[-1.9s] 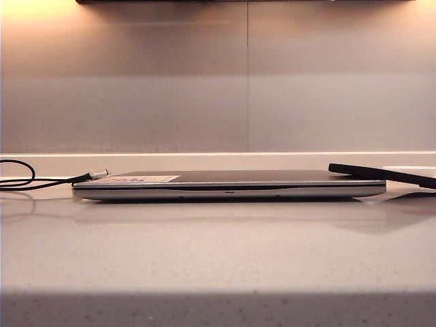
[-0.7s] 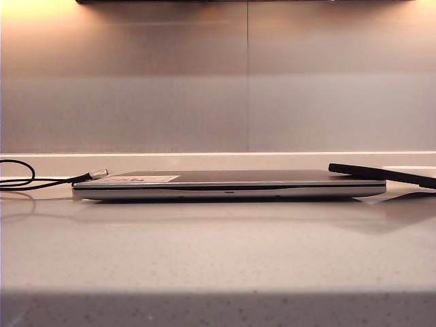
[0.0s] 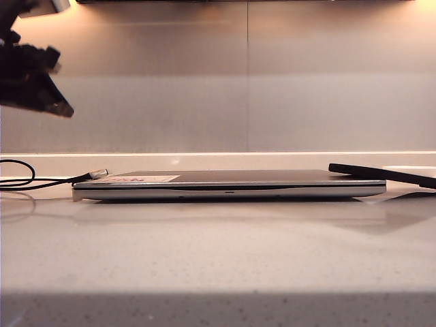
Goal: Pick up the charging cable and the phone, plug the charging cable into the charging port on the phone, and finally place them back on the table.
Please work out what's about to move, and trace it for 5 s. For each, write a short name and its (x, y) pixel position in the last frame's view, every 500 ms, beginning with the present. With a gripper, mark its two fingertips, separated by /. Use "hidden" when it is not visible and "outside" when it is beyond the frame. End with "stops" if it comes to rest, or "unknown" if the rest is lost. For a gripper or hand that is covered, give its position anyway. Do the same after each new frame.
black charging cable: (42, 181) (42, 181) (43, 181) (43, 181) (42, 179) (35, 164) (30, 145) (35, 135) stops
robot's left gripper: (69, 113)/(72, 113) (68, 161)/(70, 161) (61, 170)/(77, 178) (64, 184)/(79, 193) (74, 187)/(85, 193) (75, 180)/(77, 181) (67, 104)/(70, 104) (93, 98)/(96, 97) stops
robot's right gripper: outside outside outside outside outside outside outside (408, 79)/(409, 79) (411, 94)/outside (413, 127)/outside (398, 145)/outside

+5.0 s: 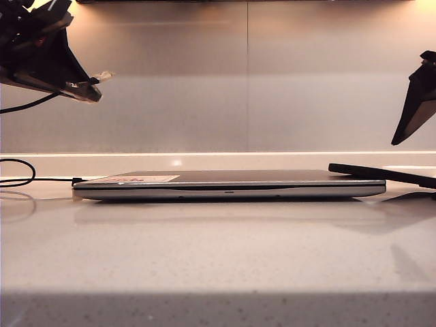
black charging cable: (35, 135) (35, 135) (35, 135) (35, 135) (35, 135) (35, 135) (35, 135) (35, 135) (35, 135) (35, 135) (43, 125)
black phone: (385, 175) (385, 175) (384, 175) (379, 172) (374, 161) (390, 142) (428, 121) (431, 164) (431, 165) (427, 163) (346, 93)
robot's left gripper: (95, 97)/(98, 97) (95, 98)/(98, 97) (95, 98)/(98, 97) (95, 98)/(98, 97) (95, 98)/(98, 97) (95, 98)/(98, 97) (95, 98)/(98, 97) (95, 98)/(98, 97) (95, 98)/(98, 97) (95, 98)/(98, 97) (122, 105)/(125, 103)
robot's right gripper: (398, 145)/outside (391, 151)/(425, 197) (385, 154)/(416, 199) (389, 159)/(414, 195) (396, 163)/(399, 167) (402, 127)/(406, 131) outside outside outside outside (341, 91)/(345, 93)

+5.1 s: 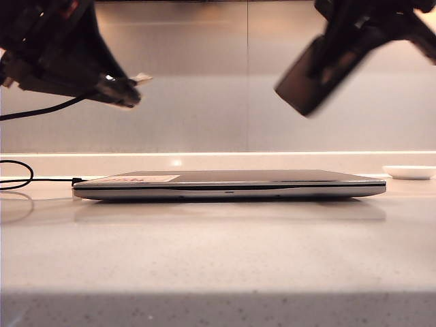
black charging cable: (45, 123) (55, 105) (60, 101) (61, 101) (61, 101) (61, 101) (61, 101) (61, 101) (61, 100) (62, 100) (65, 105)
black phone: (323, 73) (262, 53) (247, 44) (237, 44) (234, 49) (232, 52) (233, 52) (233, 52) (232, 50) (232, 49) (233, 53)
robot's left gripper: (134, 102)/(137, 99) (185, 71)/(188, 66) (200, 69)/(203, 64) (200, 70)/(203, 64) (200, 69)/(204, 64) (200, 70)/(203, 64) (200, 70)/(204, 65) (200, 69)/(204, 64) (200, 69)/(204, 64) (201, 67)/(205, 62) (196, 72)/(212, 49)
robot's right gripper: (312, 75)/(315, 78) (255, 44)/(257, 48) (249, 50)/(250, 54) (230, 56)/(231, 60) (230, 52)/(231, 56) (226, 60)/(227, 63) (224, 56)/(225, 60) (223, 54)/(224, 58) (222, 52)/(223, 56) (220, 55)/(221, 59) (220, 56)/(221, 60)

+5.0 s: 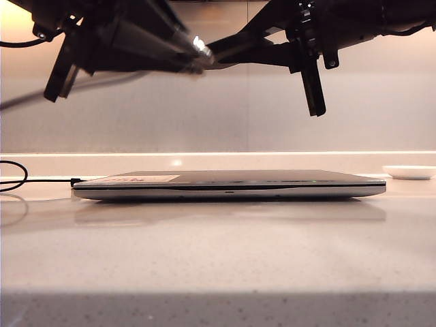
black charging cable: (63, 102) (89, 133) (142, 173) (177, 203) (183, 210) stops
black phone: (232, 51) (248, 73) (337, 92) (398, 127) (405, 154) (408, 168) (410, 180) (411, 187) stops
robot's left gripper: (199, 70)/(207, 58) (194, 60)/(210, 35) (149, 37)/(151, 34) (116, 49)/(119, 47) (116, 49)/(119, 47) (116, 49)/(119, 47) (116, 49)/(119, 47) (107, 28)/(109, 25) (81, 48)/(84, 46) (73, 78)/(76, 76) (35, 27)/(38, 25)
robot's right gripper: (220, 55)/(221, 59) (232, 74)/(233, 77) (332, 88)/(334, 91) (408, 140)/(411, 141) (394, 161)/(397, 163) (394, 171)/(411, 179) (422, 153)/outside outside outside outside outside

